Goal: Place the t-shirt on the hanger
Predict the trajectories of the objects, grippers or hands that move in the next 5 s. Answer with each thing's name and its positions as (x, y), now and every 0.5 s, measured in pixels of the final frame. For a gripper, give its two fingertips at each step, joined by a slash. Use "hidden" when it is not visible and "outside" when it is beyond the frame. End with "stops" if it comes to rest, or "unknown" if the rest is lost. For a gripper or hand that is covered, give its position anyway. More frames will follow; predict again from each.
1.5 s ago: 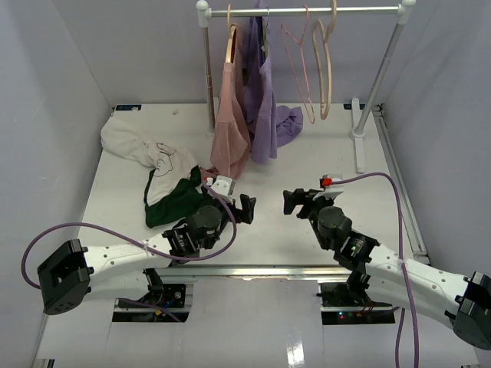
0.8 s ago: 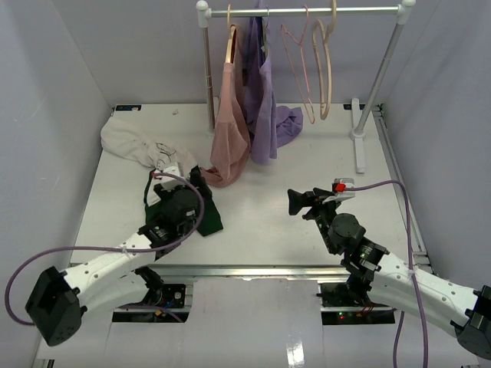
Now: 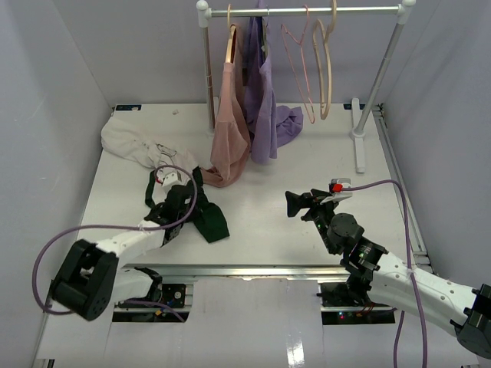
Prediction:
white and green t-shirt: (166, 176) (180, 193) (193, 210) (194, 210) (195, 211) (196, 211) (198, 212) (210, 211) (229, 210) stops
robot's left gripper: (196, 205)/(196, 205) (233, 236)/(238, 237) (207, 206)/(223, 204) (178, 205)/(191, 197) (151, 193)/(162, 184) (177, 198)/(192, 193) (193, 214)/(207, 209) (191, 209)/(205, 205) (192, 219)/(206, 215) (209, 236)/(222, 237) (216, 237)/(230, 240)
robot's right gripper: (287, 191)/(311, 189) (283, 194)/(307, 191) (282, 195)/(306, 192) (248, 205)/(269, 195) (205, 242)/(219, 229) (221, 235)/(221, 235) (260, 220)/(262, 220) (240, 231)/(248, 227) (293, 207)/(293, 207) (293, 207)/(307, 208) (293, 206)/(307, 206)

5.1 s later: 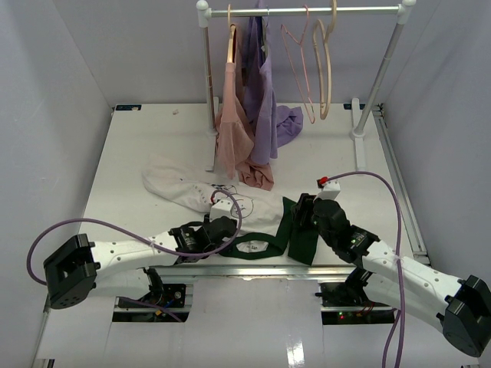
robot's left gripper: (219, 237)/(232, 240) (214, 242)/(227, 246) (217, 242)/(222, 243) (214, 236)/(224, 239) (224, 236)/(224, 236) (230, 219)/(230, 219) (230, 220)/(230, 220) stops
robot's right gripper: (292, 207)/(307, 207) (292, 206)/(307, 206) (292, 206)/(307, 206) (289, 210)/(304, 208) (286, 210)/(301, 208) (281, 168)/(299, 164) (287, 105)/(308, 102) (295, 95)/(312, 91) (295, 100)/(306, 97) (297, 92)/(310, 88) (312, 79)/(328, 75)

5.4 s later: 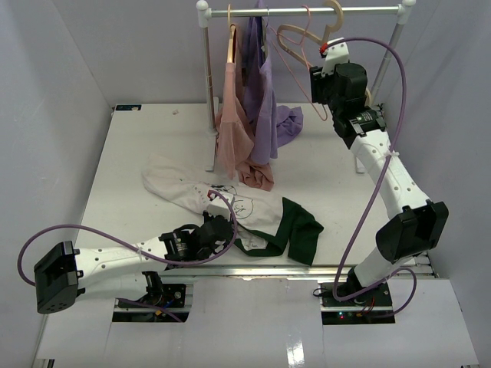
pink wire hanger: (302, 62) (302, 62) (300, 59) (303, 50) (308, 79) (305, 161) (299, 201) (292, 216) (287, 225) (284, 228) (274, 213)
robot's left gripper: (229, 223)/(229, 223) (229, 223)/(229, 223) (229, 223)/(229, 223) (229, 223)/(229, 223) (230, 223)/(230, 223) (232, 204)/(232, 204) (227, 197)/(227, 197) (224, 193)/(224, 193) (224, 193)/(224, 193) (227, 194)/(227, 194) (237, 196)/(237, 196)
robot's right gripper: (315, 83)/(331, 79) (306, 89)/(321, 86) (310, 90)/(313, 89) (313, 77)/(314, 77) (318, 101)/(318, 101) (317, 187)/(317, 187) (309, 226)/(309, 226) (316, 243)/(316, 243) (316, 250)/(316, 250) (311, 253)/(311, 253) (298, 234)/(298, 234)

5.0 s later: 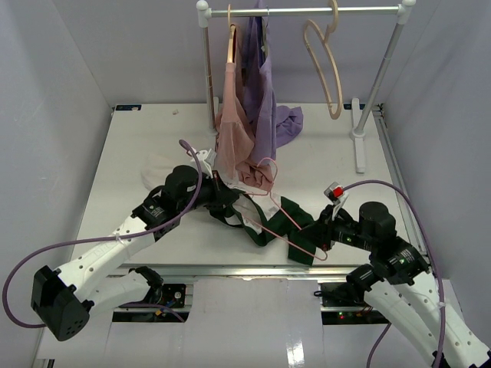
white and green t-shirt: (233, 202) (232, 202) (229, 203) (229, 202) (229, 201) (229, 202) (229, 209) (227, 217) (227, 219) (226, 224) (226, 227)
pink wire hanger: (274, 213) (259, 199) (253, 194) (256, 192) (259, 192) (263, 198) (259, 208) (257, 216) (252, 219) (248, 212) (237, 204)
robot's left gripper: (238, 196)/(238, 196) (247, 184)/(247, 184) (249, 182)/(250, 183) (223, 180)/(238, 186) (201, 173)/(215, 183) (205, 154)/(216, 172) (232, 182)/(232, 195) (236, 204)/(235, 210) (234, 213)/(234, 213) (236, 208)/(236, 208) (226, 199)/(226, 199)
robot's right gripper: (297, 232)/(297, 232) (278, 221)/(278, 221) (272, 218)/(272, 217) (280, 214)/(280, 214) (281, 214)/(281, 214) (284, 219)/(284, 218) (285, 227)/(285, 227) (282, 227)/(282, 227) (279, 227)/(279, 227) (283, 208)/(289, 197) (292, 194)/(305, 182)

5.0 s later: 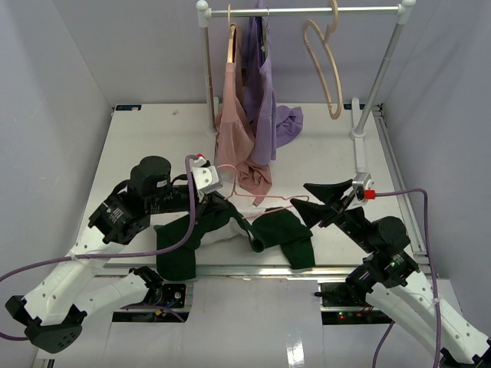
pink wire hanger: (239, 205) (228, 193) (224, 187) (223, 187) (224, 189) (227, 200) (230, 203) (236, 205) (241, 209) (245, 212) (245, 212)
robot's left gripper: (228, 203)/(228, 203) (220, 191)/(220, 191) (219, 187)/(219, 187) (218, 189)/(218, 189) (218, 188)/(218, 188) (218, 200)/(218, 200) (222, 203)/(222, 203) (227, 206)/(227, 206) (235, 208)/(235, 208) (237, 211)/(237, 211) (238, 214)/(238, 214)
robot's right gripper: (291, 198)/(303, 184) (282, 189)/(293, 182) (251, 223)/(261, 214) (245, 227)/(255, 219) (247, 226)/(250, 224) (284, 191)/(284, 191) (294, 185)/(294, 185) (297, 174)/(297, 174) (268, 192)/(268, 192) (252, 205)/(258, 198) (259, 199)/(269, 182)

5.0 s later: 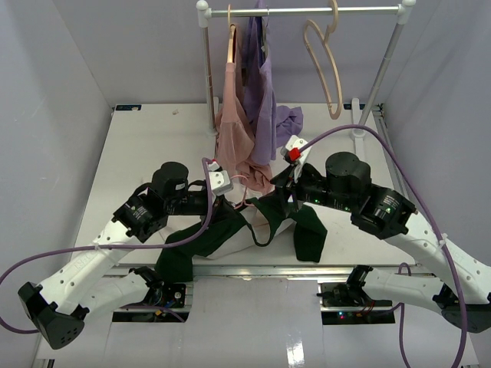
white and green t-shirt: (235, 228) (235, 230) (237, 232) (240, 230) (248, 227) (256, 226) (259, 219) (262, 218) (264, 219) stops
pink wire hanger: (245, 212) (245, 216) (248, 218) (251, 214) (260, 209) (272, 207) (277, 196) (280, 196) (283, 197) (284, 204) (287, 211)
robot's left gripper: (238, 214)/(238, 214) (237, 217)/(237, 217) (239, 219)/(239, 219) (242, 212)/(242, 216) (238, 192)/(244, 210) (215, 180)/(228, 196) (201, 192)/(214, 205) (200, 195)/(213, 207) (211, 201)/(211, 201) (204, 191)/(204, 191) (197, 181)/(197, 181)
robot's right gripper: (259, 199)/(269, 182) (252, 207)/(262, 179) (233, 206)/(239, 183) (237, 198)/(237, 198) (253, 189)/(253, 189) (261, 188)/(262, 188) (267, 176)/(267, 176) (266, 178)/(266, 177) (271, 177)/(271, 177) (275, 185)/(275, 185) (280, 193)/(280, 193)

